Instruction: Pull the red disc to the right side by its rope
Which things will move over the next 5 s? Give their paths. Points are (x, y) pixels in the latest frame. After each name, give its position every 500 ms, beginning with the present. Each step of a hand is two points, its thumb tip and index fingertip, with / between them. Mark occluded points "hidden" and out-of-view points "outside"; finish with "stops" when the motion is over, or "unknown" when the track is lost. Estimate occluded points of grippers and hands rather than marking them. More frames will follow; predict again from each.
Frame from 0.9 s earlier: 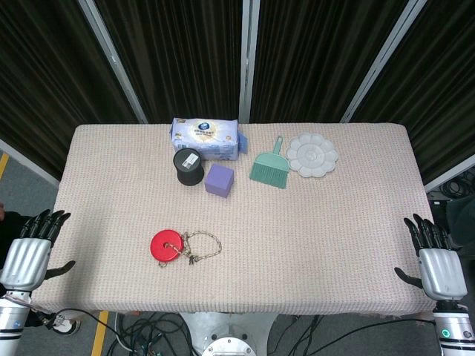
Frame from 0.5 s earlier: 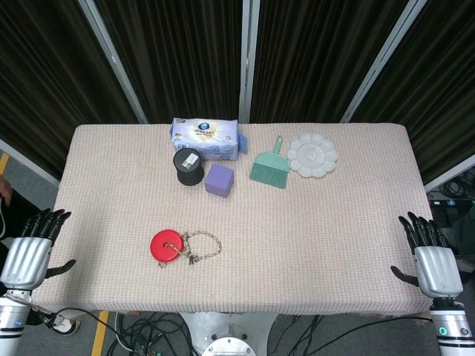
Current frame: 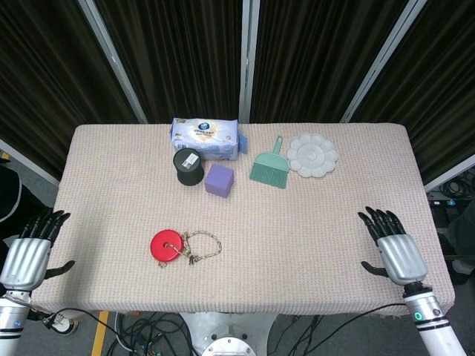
red disc: (166, 245) (166, 245) (166, 245) (166, 245) (166, 245) (166, 245) (166, 245) (166, 245) (166, 245) (179, 242) (241, 228)
braided rope loop: (194, 248) (194, 248) (194, 248) (194, 248) (195, 248) (195, 248) (196, 248) (195, 248) (194, 247) (214, 235) (281, 226)
left robot hand: (74, 262)/(70, 214) (72, 263)/(67, 214) (66, 264)/(60, 216) (62, 266)/(54, 218) (60, 267)/(52, 218) (59, 267)/(51, 219) (58, 268)/(49, 220) (56, 268)/(47, 220) (56, 268)/(47, 220) (58, 267)/(49, 219) (62, 266)/(54, 218)
right robot hand: (361, 262)/(358, 213) (283, 256)/(258, 214) (249, 258)/(220, 223) (227, 260)/(197, 232) (227, 262)/(199, 239) (229, 260)/(208, 242) (227, 256)/(211, 244) (225, 254)/(213, 245) (224, 244)/(217, 238) (253, 228)/(248, 223) (320, 226)/(318, 221)

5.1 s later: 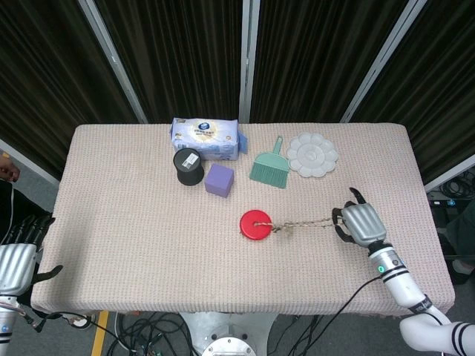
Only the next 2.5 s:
red disc: (255, 225) (303, 224) (332, 224) stops
braided rope loop: (296, 225) (348, 228) (371, 229) (332, 227) (332, 236) (353, 252)
left robot hand: (62, 266)/(55, 217) (67, 264)/(61, 216) (69, 263)/(63, 216) stops
right robot hand: (335, 226)/(334, 221) (387, 232)/(387, 226) (404, 228)/(405, 222) (329, 210)/(327, 204) (343, 234)/(330, 185) (391, 258)/(396, 206)

